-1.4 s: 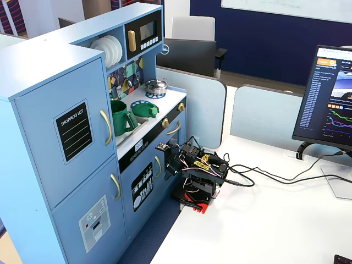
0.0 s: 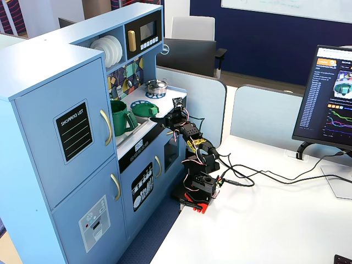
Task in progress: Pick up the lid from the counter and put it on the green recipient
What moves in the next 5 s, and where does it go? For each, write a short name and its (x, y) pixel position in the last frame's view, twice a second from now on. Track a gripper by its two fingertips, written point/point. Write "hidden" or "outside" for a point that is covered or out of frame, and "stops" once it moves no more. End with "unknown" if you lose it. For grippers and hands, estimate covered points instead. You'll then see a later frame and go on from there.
green lid: (145, 109) (145, 109) (145, 109) (143, 104) (137, 93) (122, 94) (117, 99) (117, 102) (117, 104) stops
black robot gripper: (150, 119)/(153, 118) (146, 115)/(155, 112) (142, 113)/(153, 109) (142, 106)/(149, 103) (141, 95)/(146, 92) (125, 95)/(131, 92) (120, 99)/(126, 95) (119, 101)/(126, 98) (120, 104)/(126, 100) (120, 105)/(126, 101) (115, 107)/(124, 99)

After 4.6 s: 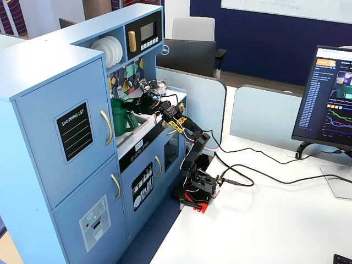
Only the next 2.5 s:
black robot gripper: (120, 105)/(126, 101) (117, 107)/(127, 99) (129, 116)/(139, 107) (152, 151)/(155, 146) (159, 166)/(161, 162) (166, 180)/(167, 178)

